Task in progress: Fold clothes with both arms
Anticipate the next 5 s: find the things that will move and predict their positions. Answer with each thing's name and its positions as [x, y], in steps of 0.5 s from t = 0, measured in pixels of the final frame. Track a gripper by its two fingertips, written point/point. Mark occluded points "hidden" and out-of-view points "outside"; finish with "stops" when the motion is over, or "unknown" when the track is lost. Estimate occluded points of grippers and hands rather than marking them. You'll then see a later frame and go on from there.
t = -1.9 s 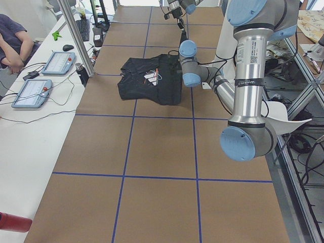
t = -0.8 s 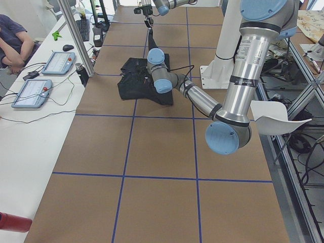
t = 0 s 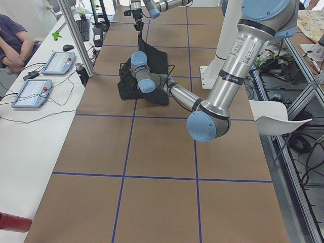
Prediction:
robot's left gripper: [136, 87]/[136, 86] [131, 90]/[131, 90] [128, 93]/[127, 93] [122, 88]/[122, 88] [120, 92]/[120, 92] [120, 96]/[120, 96] [120, 92]/[120, 92] [120, 90]/[119, 87] [120, 93]/[118, 81] [118, 89]/[115, 78] [118, 84]/[116, 72]
robot's right gripper: [141, 36]/[141, 36] [139, 38]/[139, 37] [135, 40]/[136, 40] [132, 40]/[132, 40] [131, 41]/[131, 41] [131, 42]/[131, 41] [130, 41]/[130, 41] [129, 42]/[130, 41] [127, 42]/[131, 39] [136, 46]/[141, 43] [151, 52]/[154, 48]

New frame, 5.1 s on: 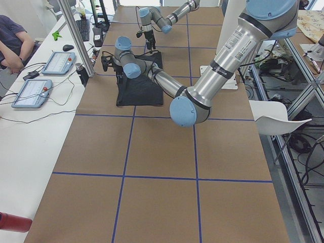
black T-shirt: [141, 80] [141, 80] [141, 80] [144, 78] [152, 75] [161, 74] [165, 74] stops
robot's left gripper: [118, 83]/[116, 72] [119, 82]/[116, 70] [119, 81]/[116, 69] [119, 81]/[116, 70] [119, 81]/[116, 70] [119, 81]/[117, 69] [119, 81]/[117, 69] [130, 84]/[128, 73] [142, 95]/[140, 85] [151, 102]/[149, 92] [157, 102]/[155, 92]
robot's right gripper: [153, 53]/[156, 49] [157, 56]/[160, 52] [159, 56]/[160, 54] [166, 52]/[166, 52] [180, 51]/[181, 51] [196, 54]/[196, 54] [203, 54]/[203, 52] [192, 51]/[193, 48] [180, 46]/[182, 44] [176, 45]/[178, 43] [175, 44]/[177, 42]

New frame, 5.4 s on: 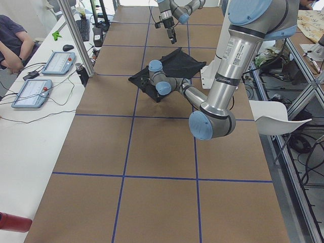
black T-shirt: [167, 74] [167, 74] [167, 74] [167, 74] [166, 74] [165, 74] [161, 75] [156, 77] [152, 78] [149, 79] [148, 79]
robot's left gripper: [158, 102]/[156, 92] [158, 102]/[156, 94] [159, 102]/[157, 95] [159, 101]/[158, 97] [158, 98]/[158, 98] [153, 98]/[153, 98] [140, 97]/[140, 97] [127, 92]/[127, 92] [118, 88]/[118, 88] [115, 86]/[115, 86] [114, 85]/[114, 85]

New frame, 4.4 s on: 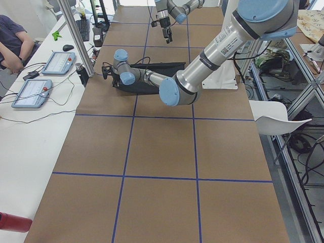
robot's left gripper: [116, 86]/[116, 86] [114, 85]/[114, 85] [113, 85]/[113, 83] [111, 87]/[110, 77] [112, 89]/[111, 78] [116, 94]/[116, 83] [118, 97]/[118, 86] stops
robot's right gripper: [169, 43]/[172, 41] [169, 43]/[171, 41] [168, 43]/[171, 41] [166, 42]/[168, 41] [166, 48]/[168, 46] [169, 55]/[170, 51] [172, 61]/[171, 55] [173, 64]/[171, 58] [173, 66]/[170, 59] stops

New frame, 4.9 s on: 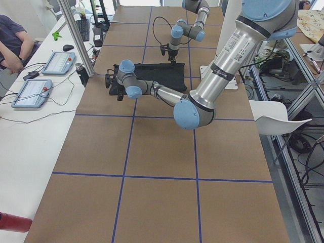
robot's right gripper: [172, 67]/[170, 60] [172, 67]/[170, 60] [171, 66]/[169, 58] [169, 63]/[166, 55] [168, 58]/[165, 50] [170, 57]/[167, 50] [173, 61]/[170, 53] [172, 64]/[168, 56] stops

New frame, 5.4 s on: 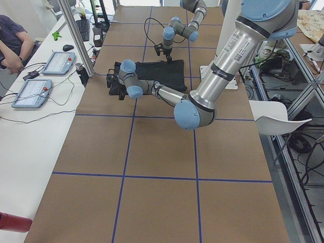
robot's left gripper: [120, 99]/[120, 88] [120, 99]/[120, 87] [120, 99]/[120, 87] [120, 99]/[120, 87] [121, 99]/[120, 88] [121, 98]/[120, 87] [121, 98]/[120, 87] [121, 98]/[120, 87] [121, 98]/[120, 86] [120, 94]/[121, 82] [122, 91]/[122, 79]
robot's right gripper: [169, 62]/[165, 54] [167, 58]/[163, 50] [166, 54]/[162, 46] [162, 59]/[158, 52] [158, 65]/[155, 57] [159, 65]/[155, 57] [159, 63]/[155, 56] [157, 58]/[153, 51] [154, 51]/[151, 44] [153, 55]/[149, 48] [150, 62]/[146, 54]

